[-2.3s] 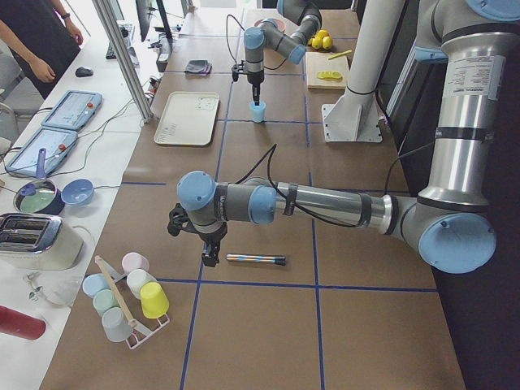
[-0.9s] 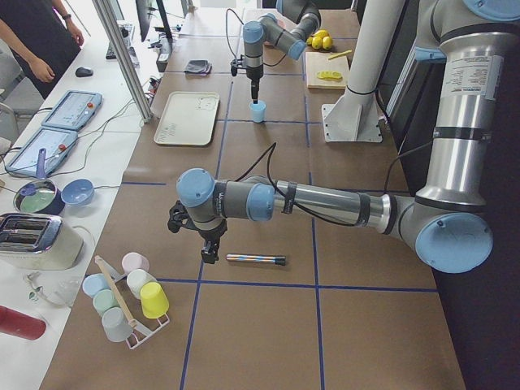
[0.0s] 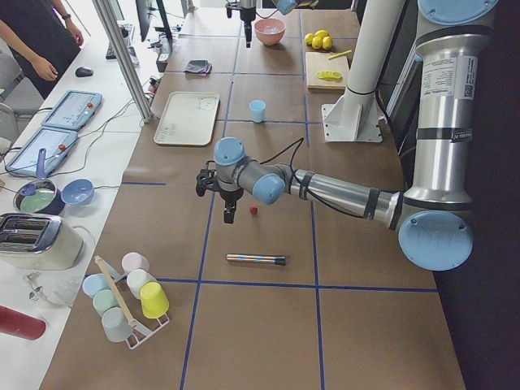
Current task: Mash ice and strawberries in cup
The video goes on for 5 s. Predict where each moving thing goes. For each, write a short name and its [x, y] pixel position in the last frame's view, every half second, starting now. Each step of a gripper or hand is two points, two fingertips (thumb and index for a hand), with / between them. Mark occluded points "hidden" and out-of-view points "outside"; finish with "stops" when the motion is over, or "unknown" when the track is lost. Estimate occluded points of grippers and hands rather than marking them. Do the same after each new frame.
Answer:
robot's left gripper: [230, 222]/[234, 200] [247, 213]/[249, 194] [255, 214]/[256, 195] [257, 217]/[258, 199] [257, 219]/[258, 202] [256, 218]/[257, 202] [255, 218]/[256, 202] stops
robot's right gripper: [248, 50]/[247, 40] [250, 29]/[248, 20] stops

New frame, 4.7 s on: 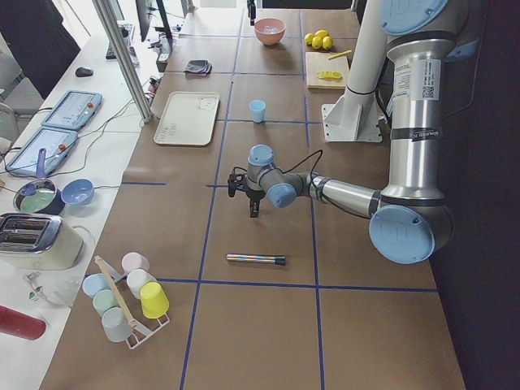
robot's left gripper: [253, 217]/[253, 205] [253, 215]/[253, 206] [249, 208]/[249, 202] [236, 171]/[235, 165] [248, 124]/[247, 119] [250, 103]/[249, 99] [251, 105]/[250, 100] [253, 104]/[252, 99] [260, 105]/[259, 100] stops
robot's right gripper: [252, 26]/[250, 18] [252, 26]/[250, 18] [252, 26]/[250, 18] [252, 21]/[251, 13] [257, 12]/[256, 5] [259, 9]/[258, 2] stops

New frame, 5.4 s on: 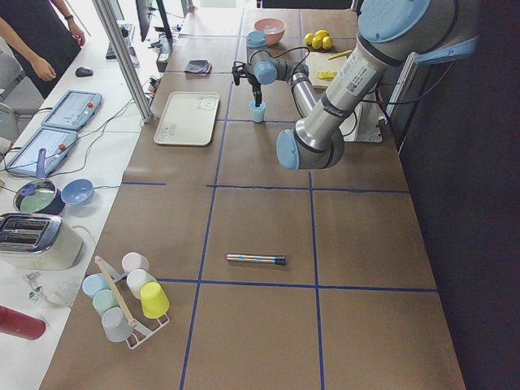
hand on the left: [55, 74]/[53, 79] [55, 74]/[53, 79] [55, 74]/[53, 79] [51, 72]/[50, 77] [44, 66]/[43, 73] [37, 61]/[36, 68] [30, 58]/[30, 66] [22, 58]/[23, 65] [14, 58]/[17, 64] [10, 58]/[14, 63] outside
hand on the right: [76, 38]/[81, 46] [76, 39]/[81, 46] [76, 39]/[81, 46] [76, 38]/[81, 45] [76, 37]/[81, 43] [77, 36]/[82, 42] [77, 35]/[82, 41] [77, 35]/[82, 41] [77, 35]/[82, 41] [75, 30]/[80, 38] [71, 24]/[76, 32]
robot's left gripper: [258, 107]/[255, 94] [245, 128]/[245, 113] [226, 162]/[231, 146] [213, 220]/[223, 200] [214, 255]/[221, 232] [219, 263]/[222, 239] [232, 266]/[235, 243] [241, 273]/[244, 250] [242, 270]/[245, 247] [243, 269]/[245, 250] [243, 265]/[245, 255]

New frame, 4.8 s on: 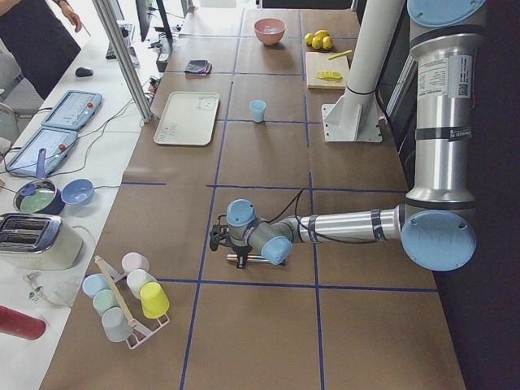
steel muddler with black tip: [256, 259] [255, 256] [247, 236] [227, 202] [208, 165] [209, 131] [222, 113] [236, 94] [246, 82] [246, 85] [247, 87]
robot's left gripper: [243, 266]/[245, 254] [243, 261]/[244, 254] [237, 244]/[238, 237] [209, 206]/[211, 200] [193, 165]/[196, 159] [196, 126]/[200, 121] [222, 91]/[226, 86] [236, 76]/[240, 72] [239, 78]/[243, 74] stops

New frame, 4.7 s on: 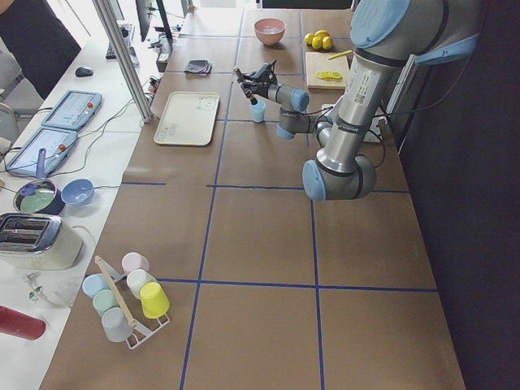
steel muddler with black tip: [246, 86] [248, 87] [250, 88] [250, 90] [249, 93] [249, 96] [250, 91] [250, 86] [241, 82] [232, 98] [225, 140]
robot's left gripper: [238, 81]/[242, 77] [239, 81]/[243, 77] [243, 82]/[246, 78] [242, 85]/[246, 81] [242, 89]/[246, 85] [242, 90]/[246, 86] [243, 90]/[247, 86] [244, 79]/[248, 74] [236, 67]/[240, 63] [218, 90]/[221, 85] [206, 143]/[208, 137]

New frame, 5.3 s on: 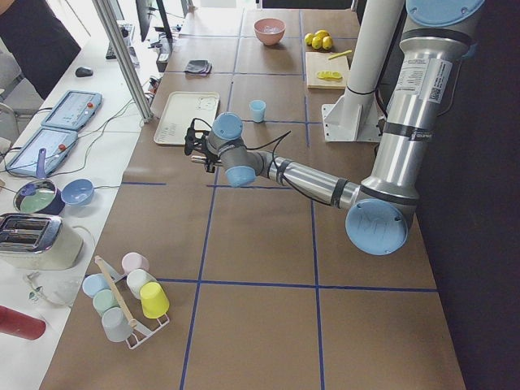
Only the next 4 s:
steel muddler with black tip: [221, 163] [230, 197] [239, 230] [243, 255] [240, 266] stops
robot's left gripper: [207, 165]/[208, 158] [219, 201]/[219, 195] [231, 234]/[232, 228] [229, 261]/[231, 254] [227, 269]/[229, 262] [228, 269]/[229, 262] [229, 272]/[231, 263] [227, 278]/[233, 255] [219, 277]/[226, 253]

